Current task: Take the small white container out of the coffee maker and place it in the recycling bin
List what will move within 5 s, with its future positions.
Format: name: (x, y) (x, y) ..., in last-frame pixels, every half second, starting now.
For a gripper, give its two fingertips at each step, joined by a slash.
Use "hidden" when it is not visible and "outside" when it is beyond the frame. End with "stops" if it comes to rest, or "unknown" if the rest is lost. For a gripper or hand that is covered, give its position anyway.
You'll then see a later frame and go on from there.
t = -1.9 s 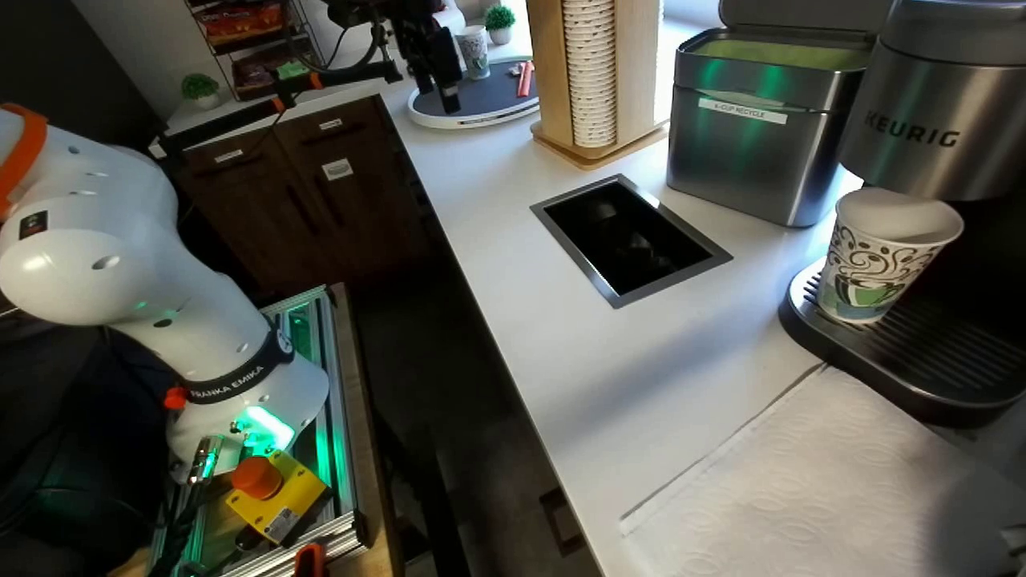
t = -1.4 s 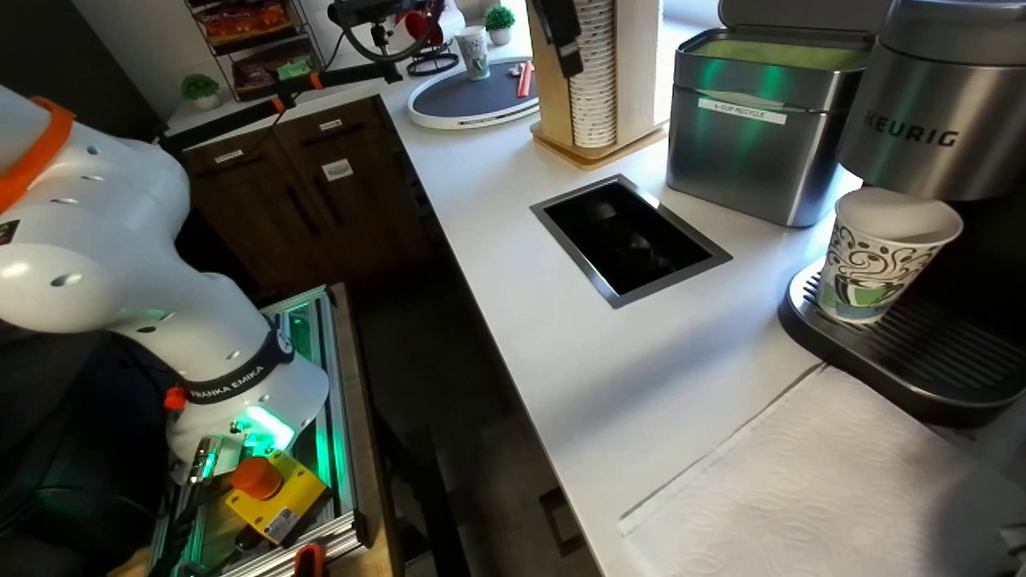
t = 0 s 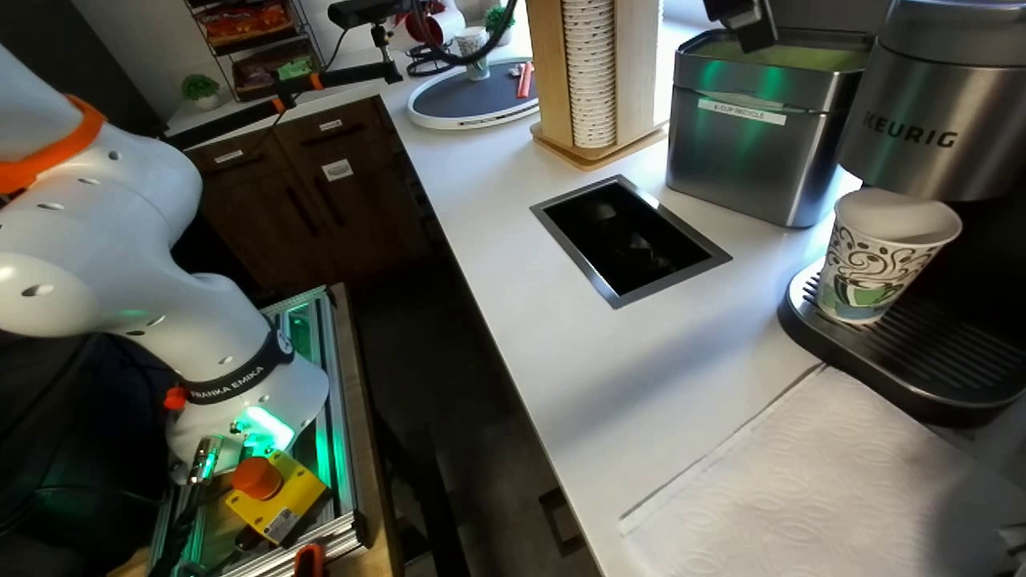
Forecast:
black robot gripper: (761, 47)/(752, 45) (892, 19)/(881, 16) (930, 18)/(921, 12) outside outside outside outside outside outside outside outside

